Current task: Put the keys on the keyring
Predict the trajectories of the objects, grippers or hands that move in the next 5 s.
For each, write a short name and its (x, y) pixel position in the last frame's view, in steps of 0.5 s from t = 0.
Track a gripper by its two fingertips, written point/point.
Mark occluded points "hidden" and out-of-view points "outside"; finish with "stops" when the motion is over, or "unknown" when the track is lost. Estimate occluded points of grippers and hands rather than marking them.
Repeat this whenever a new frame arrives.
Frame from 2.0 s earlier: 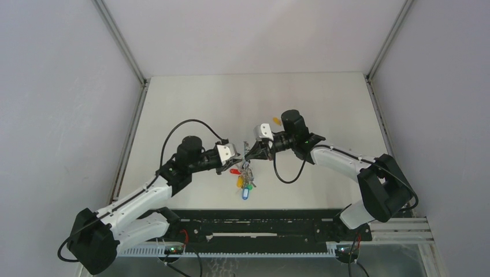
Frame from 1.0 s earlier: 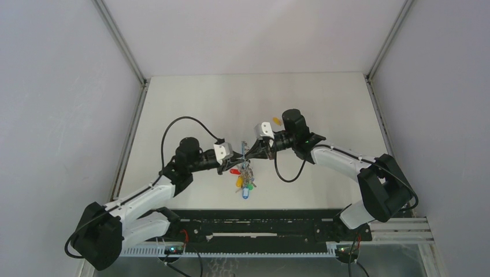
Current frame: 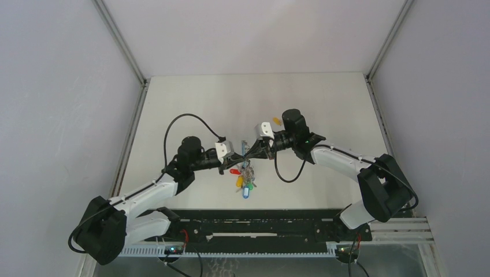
key with yellow tag: (279, 121) (279, 121) (279, 121) hidden (279, 121) (279, 121) (282, 124) (294, 143) (296, 168) (291, 168) (285, 169)
robot's left gripper: (245, 159)/(245, 159) (243, 158)/(243, 158) (240, 158)/(240, 158) (236, 156)/(236, 156) stops
robot's right gripper: (244, 157)/(244, 156) (244, 155)/(244, 155) (249, 154)/(249, 147) (266, 135)/(272, 130) (278, 121)/(283, 120) (280, 120)/(283, 120) (283, 124)/(283, 124) (291, 136)/(291, 136) (297, 167)/(298, 167) (292, 173)/(293, 173) (280, 163)/(280, 163)

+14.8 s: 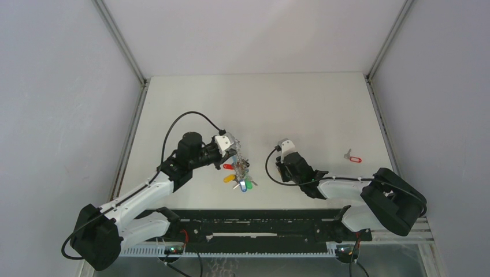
key with yellow tag: (281, 170) (281, 170) (280, 169) (278, 164) (275, 160) (269, 157) (260, 156) (256, 156) (252, 157) (249, 158) (248, 159)
robot's left gripper: (237, 152)/(237, 152) (237, 152)/(237, 152) (237, 152)/(237, 152) (237, 152)/(237, 152) (238, 153)/(238, 153) (240, 156)/(240, 156) (242, 158)/(242, 158) stops
robot's right gripper: (279, 168)/(280, 167) (278, 168)/(279, 167) (279, 168)/(280, 168) (279, 169)/(280, 169) (274, 154)/(274, 153) (267, 153)/(267, 152) (262, 157)/(262, 156) (258, 160)/(258, 159) (251, 157)/(251, 156) stops

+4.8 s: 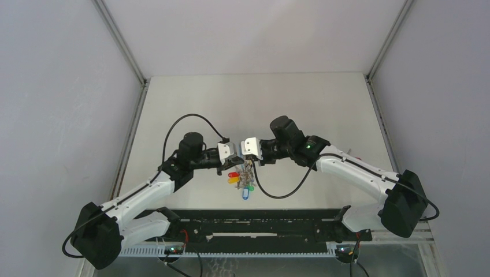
key with yellow tag: (248, 159) (248, 160) (249, 160) (249, 160) (249, 161) (249, 161) (258, 168) (276, 188) (281, 180) (279, 174) (279, 173)
robot's right gripper: (249, 158)/(249, 158) (249, 158)/(249, 158) (249, 159)/(249, 158) (249, 159)/(249, 159) (249, 160)/(249, 159) (249, 160)/(249, 159) (265, 167)/(265, 167) (280, 185)/(280, 184) (282, 175)/(282, 175) (279, 168)/(281, 167) (278, 165)/(282, 163)

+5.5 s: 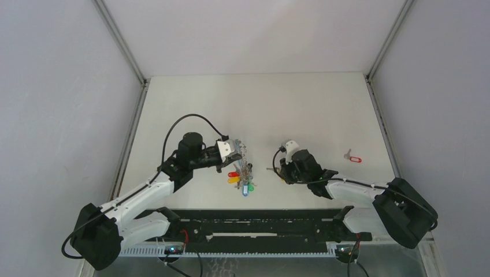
key with yellow tag: (279, 174) (278, 174) (278, 174) (278, 174) (278, 174) (278, 174) (276, 172) (276, 171) (273, 164) (267, 159) (259, 158)
robot's right gripper: (280, 173)/(282, 172) (279, 168)/(282, 166) (280, 170)/(282, 168) (280, 170)/(282, 168) (279, 169)/(281, 167) (279, 169)/(280, 168) (277, 168)/(278, 167) (277, 168)/(277, 168) (274, 158)/(275, 157) (265, 154)/(265, 153) (255, 157)/(255, 157)

